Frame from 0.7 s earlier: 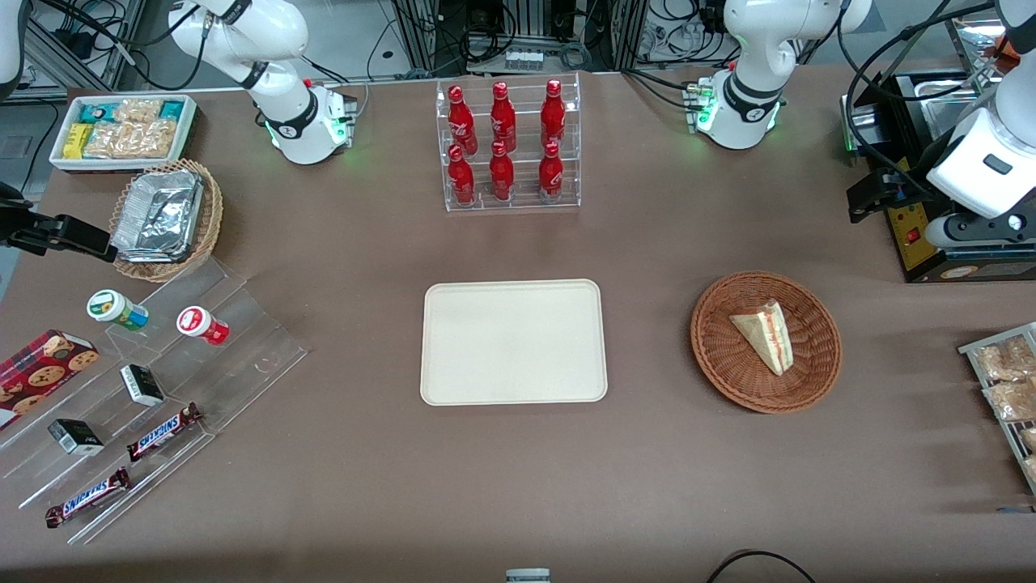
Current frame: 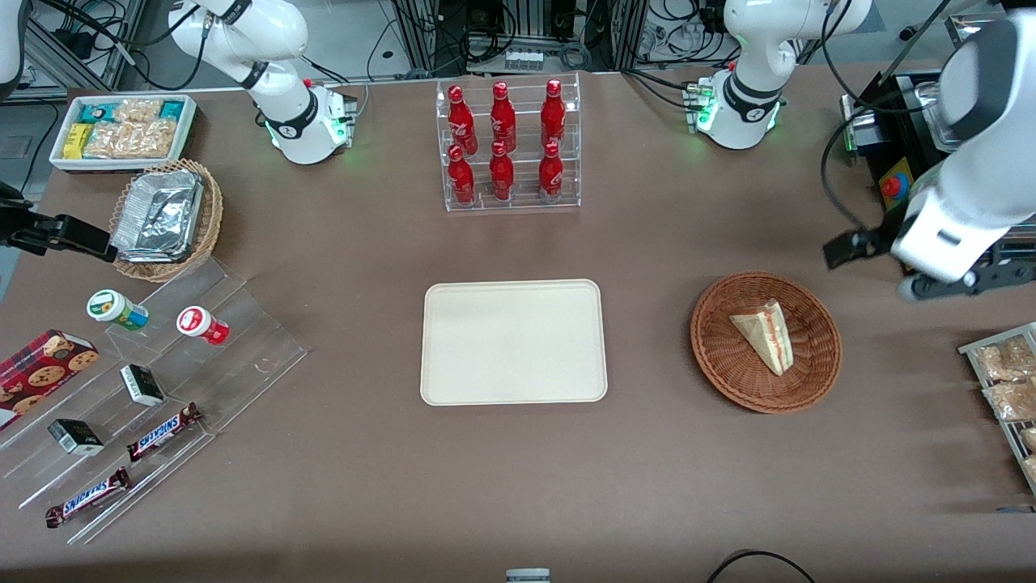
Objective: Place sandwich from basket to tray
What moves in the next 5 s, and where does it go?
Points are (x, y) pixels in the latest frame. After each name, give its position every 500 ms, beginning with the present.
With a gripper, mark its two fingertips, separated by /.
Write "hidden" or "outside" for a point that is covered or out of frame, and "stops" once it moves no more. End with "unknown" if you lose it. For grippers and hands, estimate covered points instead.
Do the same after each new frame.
triangular wrapped sandwich: (766, 335) (766, 335) (766, 335) (766, 335) (766, 335) (769, 330) (728, 327) (627, 332) (555, 338) stops
gripper: (830, 266)/(891, 254) (784, 319)/(829, 298) (762, 323)/(801, 301) (752, 323)/(789, 302) (748, 327)/(776, 310) (769, 312)/(781, 306) (725, 301)/(734, 299) (615, 302)/(624, 301) (550, 312)/(558, 312) (551, 321)/(559, 321) (552, 324)/(560, 324)

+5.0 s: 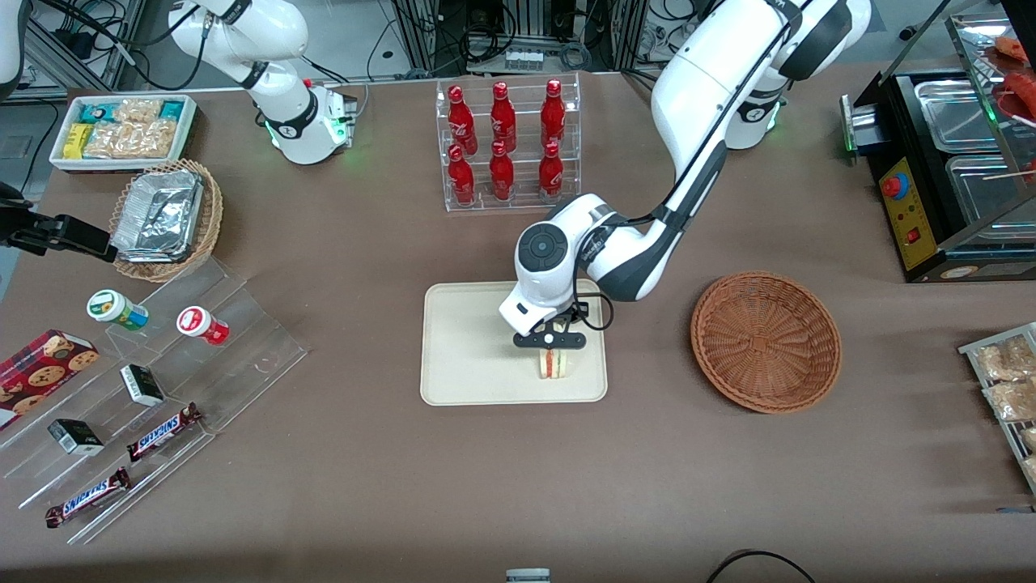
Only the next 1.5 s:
gripper: (551, 324)/(560, 324) (533, 332)/(574, 330) (596, 360)/(646, 353) (706, 367)/(761, 361)

